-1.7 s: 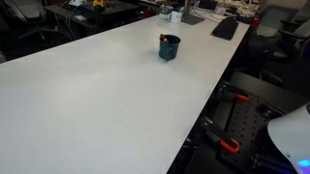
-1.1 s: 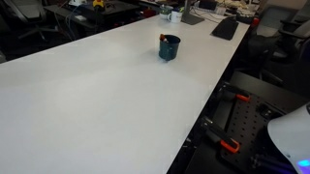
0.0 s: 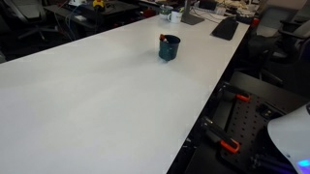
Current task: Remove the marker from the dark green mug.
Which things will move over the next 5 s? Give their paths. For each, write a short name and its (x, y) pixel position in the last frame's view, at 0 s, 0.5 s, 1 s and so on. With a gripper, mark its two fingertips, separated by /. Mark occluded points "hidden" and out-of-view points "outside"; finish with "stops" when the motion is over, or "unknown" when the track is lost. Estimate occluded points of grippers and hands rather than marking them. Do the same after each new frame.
gripper: outside outside outside (189, 9)/(187, 20) (182, 17)/(178, 27) (176, 22)/(170, 31) (174, 21)/(168, 30) (173, 25)/(168, 32) (174, 28)/(170, 34) (176, 36)/(172, 42) (175, 37)/(171, 43)

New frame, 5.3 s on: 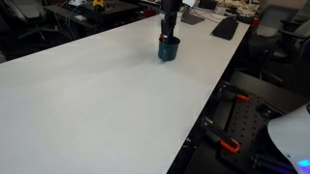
brown Expo marker: (167, 45) (167, 45) (167, 45) (167, 45) (168, 45) (168, 45) (166, 38) (164, 32) (162, 33) (165, 49) (174, 68)
gripper: (171, 36)/(167, 42) (166, 37)/(162, 43) (166, 33)/(160, 38) (166, 34)/(161, 38) (165, 37)/(163, 38) (165, 37)/(163, 38) (164, 31)/(162, 32) (160, 22)/(158, 23) (153, 19)/(152, 19) (155, 41)/(154, 42) (164, 62)/(164, 64)

